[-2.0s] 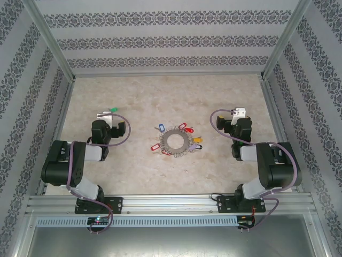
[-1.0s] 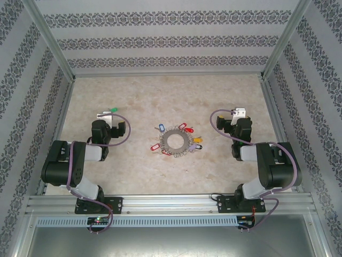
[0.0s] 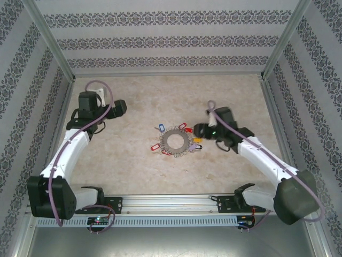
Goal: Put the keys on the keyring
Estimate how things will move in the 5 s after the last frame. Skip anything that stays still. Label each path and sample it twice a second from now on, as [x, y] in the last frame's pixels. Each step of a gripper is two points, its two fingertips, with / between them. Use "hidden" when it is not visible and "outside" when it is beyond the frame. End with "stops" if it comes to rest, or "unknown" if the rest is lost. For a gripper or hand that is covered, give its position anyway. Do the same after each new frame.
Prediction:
metal ring disc with tagged keys: [176, 141] [176, 141] [176, 141] [176, 141] [174, 140] [173, 139] [172, 136] [172, 134] [172, 133] [172, 135] [171, 139]
robot's left gripper: [106, 108]/[123, 104] [126, 126]/[141, 126] [129, 129]/[145, 130] [134, 130]/[150, 134] [135, 131]/[151, 135] [136, 131]/[152, 136] [141, 132]/[155, 139] [161, 128]/[168, 144] [167, 126]/[173, 142] [166, 118]/[171, 135] [165, 116]/[167, 126]
robot's right gripper: [196, 129]/[205, 130] [180, 155]/[184, 155] [182, 155]/[186, 155] [181, 153]/[184, 153] [181, 152]/[183, 152] [179, 151]/[182, 151] [179, 148]/[179, 148] [176, 132]/[177, 133] [177, 125]/[177, 125] [179, 121]/[179, 120] [176, 124]/[176, 123]

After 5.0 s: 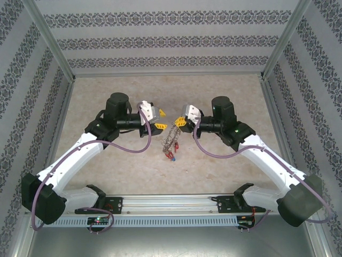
metal ring disc with tagged keys: [171, 139] [168, 137] [165, 138] [164, 139] [168, 136] stops
robot's left gripper: [165, 117]/[167, 126] [166, 122]/[167, 129] [167, 124]/[167, 128] [166, 125]/[166, 125] [167, 125]/[167, 125] [169, 124]/[169, 124] [169, 124]/[169, 124] stops
robot's right gripper: [175, 124]/[176, 123] [170, 123]/[170, 123] [169, 124]/[169, 123] [169, 126]/[169, 124] [175, 125]/[176, 119] [174, 125]/[175, 121] [175, 127]/[175, 122] [174, 127]/[175, 125] [173, 126]/[173, 124] [172, 124]/[172, 121] [172, 123]/[173, 120]

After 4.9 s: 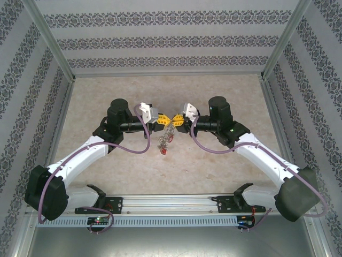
metal ring disc with tagged keys: [167, 135] [168, 138] [171, 140] [177, 142] [185, 151] [186, 157] [183, 159] [181, 157] stops
robot's left gripper: [170, 122]/[170, 122] [171, 123]/[171, 123] [169, 122]/[170, 128] [165, 124]/[167, 132] [172, 128]/[173, 136] [173, 132]/[175, 139] [175, 140]/[176, 147] [176, 141]/[177, 148] [180, 143]/[180, 147] [182, 140]/[183, 145] [185, 138]/[187, 144]
robot's right gripper: [172, 124]/[172, 121] [172, 124]/[172, 122] [176, 130]/[176, 129] [180, 127]/[180, 126] [189, 142]/[189, 142] [195, 147]/[195, 147] [198, 152]/[198, 152] [195, 149]/[195, 149] [195, 148]/[195, 147] [196, 148]/[197, 144] [206, 125]/[212, 124]

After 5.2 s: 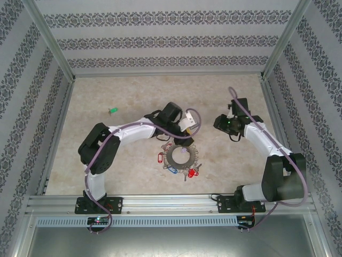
robot's left gripper: [191, 137]/[193, 142] [191, 145]/[196, 149] [190, 147]/[195, 151] [191, 147]/[196, 150] [192, 145]/[196, 148] [196, 141]/[200, 144] [196, 141]/[199, 144] [194, 143]/[198, 146] [192, 143]/[196, 146] [189, 145]/[193, 148] [190, 147]/[193, 149]
robot's right gripper: [216, 124]/[222, 127] [222, 124]/[227, 129] [224, 123]/[229, 127] [224, 126]/[229, 130] [222, 126]/[227, 130] [223, 127]/[227, 131] stops

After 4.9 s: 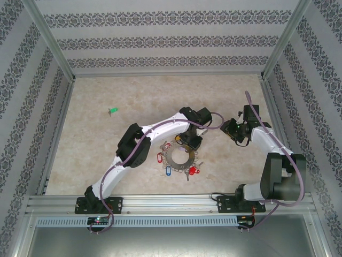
metal ring disc with tagged keys: [180, 156] [181, 156] [181, 155] [179, 156] [181, 153] [183, 152] [182, 149] [182, 145] stops
robot's left gripper: [190, 147]/[193, 149] [190, 148]/[194, 150] [192, 149]/[192, 149] [192, 152]/[192, 152] [188, 146]/[188, 146] [184, 141]/[184, 141] [184, 138]/[184, 138] [184, 136]/[184, 136] [184, 132]/[184, 132] stops
robot's right gripper: [222, 129]/[226, 133] [222, 130]/[226, 133] [222, 129]/[226, 133] [217, 130]/[222, 132] [201, 139]/[205, 135] [190, 145]/[193, 137] [186, 140]/[188, 134] [187, 137]/[188, 135] [188, 139]/[189, 134] [187, 139]/[188, 134] [186, 136]/[188, 131]

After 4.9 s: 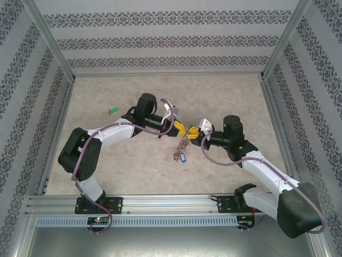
metal ring disc with tagged keys: [182, 143] [181, 143] [186, 147] [186, 146] [187, 145] [188, 144] [189, 140] [188, 138] [187, 140] [184, 139] [184, 138]
robot's left gripper: [185, 132]/[185, 132] [186, 131]/[186, 131] [185, 133]/[184, 137] [185, 134]/[184, 139] [188, 137]/[188, 137] [190, 133]/[190, 133] [191, 128]/[191, 128] stops

